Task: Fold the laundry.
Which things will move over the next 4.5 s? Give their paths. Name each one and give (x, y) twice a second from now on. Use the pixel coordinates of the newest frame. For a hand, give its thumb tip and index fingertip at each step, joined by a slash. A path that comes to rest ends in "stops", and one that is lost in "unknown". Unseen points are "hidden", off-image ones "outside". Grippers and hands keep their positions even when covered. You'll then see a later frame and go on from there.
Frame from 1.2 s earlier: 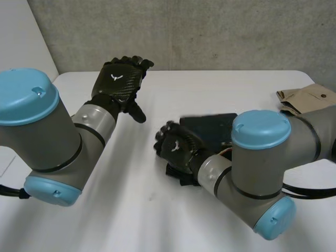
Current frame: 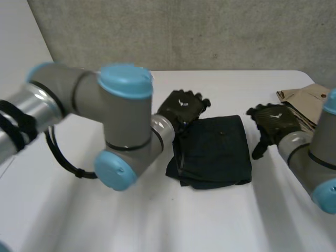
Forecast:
dark folded shorts: (209, 152) (209, 151) (208, 150) (209, 148) (210, 144) (267, 126) (295, 57) (306, 61) (312, 86) (316, 107)
left robot hand: (183, 140)/(209, 103) (181, 153)/(217, 103) (176, 160)/(212, 104) (174, 158)/(209, 100) (173, 157)/(208, 100) (173, 151)/(208, 92) (176, 147)/(211, 85) (168, 134)/(197, 69) (156, 121)/(179, 52) (146, 110)/(165, 39)
right robot hand: (255, 156)/(248, 112) (248, 178)/(248, 136) (229, 187)/(223, 142) (222, 179)/(209, 141) (220, 162)/(207, 138) (279, 137)/(266, 110) outside outside outside (328, 70)/(331, 14)

